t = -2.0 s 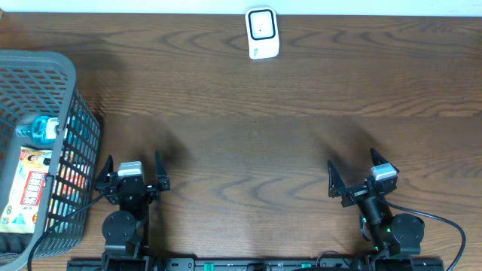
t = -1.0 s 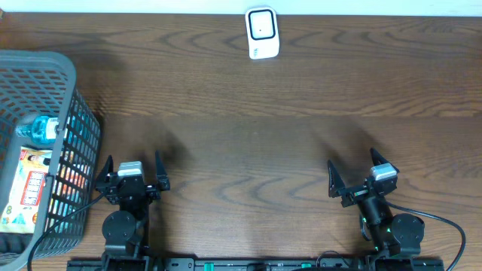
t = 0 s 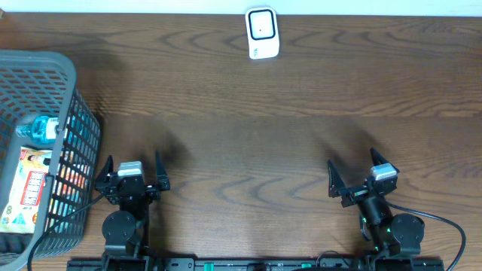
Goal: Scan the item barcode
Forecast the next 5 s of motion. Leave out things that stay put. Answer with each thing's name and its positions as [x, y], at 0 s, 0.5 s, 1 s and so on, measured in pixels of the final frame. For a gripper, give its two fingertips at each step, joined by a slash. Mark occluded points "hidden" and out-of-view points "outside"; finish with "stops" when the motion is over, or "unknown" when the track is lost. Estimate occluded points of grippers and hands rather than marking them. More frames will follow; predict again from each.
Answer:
robot's left gripper: [112, 157]/[155, 152] [129, 153]/[170, 155] [132, 158]/[174, 161] [130, 162]/[172, 165] [127, 160]/[169, 161] [121, 159]/[164, 159] [109, 151]/[158, 152] [118, 138]/[168, 146] [77, 130]/[132, 122] outside/[45, 88] outside

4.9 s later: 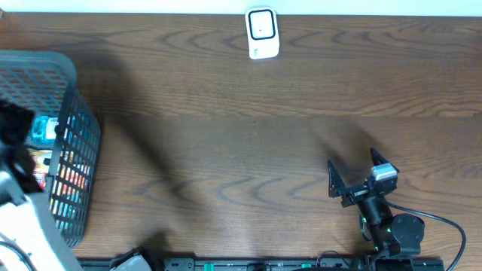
yellow wet wipes pack: [26, 190] [26, 190] [26, 190] [26, 190] [26, 190] hidden hidden [215, 120] [221, 141] [226, 151] [218, 152]
robot's left gripper: outside outside/[11, 142] [26, 197]/[42, 161] [33, 206]/[47, 171] [30, 188]/[31, 186] [20, 178]/[20, 176] outside [182, 97]/[183, 97] [219, 140]/[220, 140] [220, 149]/[222, 149] [204, 152]/[237, 154]

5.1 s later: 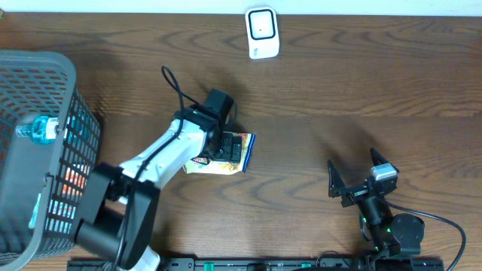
robot's left gripper: [202, 152]/[236, 154] [182, 118]/[224, 120] [82, 111]/[136, 95] [13, 117]/[71, 84] outside outside outside outside outside outside outside

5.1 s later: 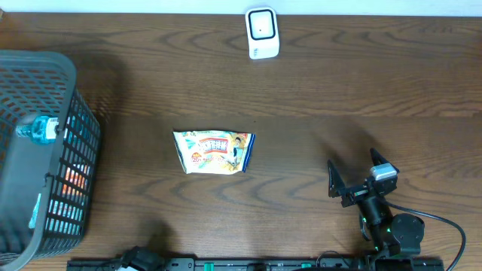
blue mouthwash bottle: [50, 129] [50, 129] hidden hidden hidden [50, 129] [50, 129] [51, 129] [53, 131] [54, 132] [34, 120]
robot's left gripper: outside outside outside outside/[6, 30] outside/[2, 89] [16, 143]/[33, 107] [31, 147]/[47, 115] [40, 147]/[54, 116] [43, 146]/[55, 124] [43, 144]/[56, 124] [6, 120]/[21, 96]

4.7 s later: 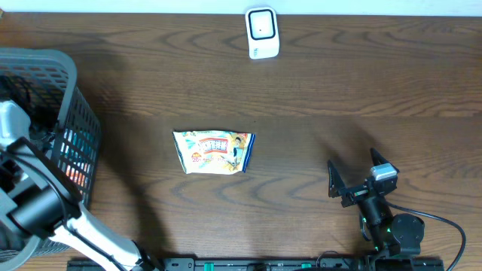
blue mouthwash bottle: [54, 132] [21, 111] [34, 96] [65, 80] [125, 70] [184, 78] [238, 101] [262, 130] [267, 137] [266, 143] [266, 145]
robot's left gripper: [45, 145]/[58, 125] outside outside [39, 69]/[64, 49] [112, 58]/[137, 45] [168, 64]/[195, 56] [230, 97]/[255, 96] [255, 122]/[277, 125] [259, 125]/[282, 129] [256, 133]/[278, 137] [253, 132]/[283, 138]

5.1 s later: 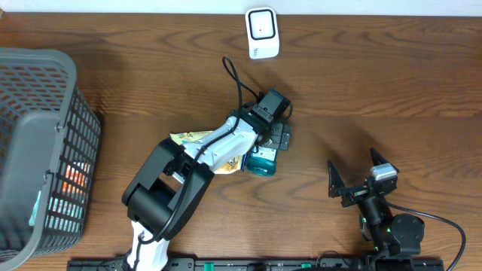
robot's left gripper: [252, 132]/[284, 138] [254, 101]/[291, 111] [143, 62]/[193, 62] [32, 79]/[82, 55] [13, 76]/[61, 46] outside outside/[1, 153] [27, 210]/[41, 176] [45, 212]/[51, 197] [44, 203]/[44, 200] outside

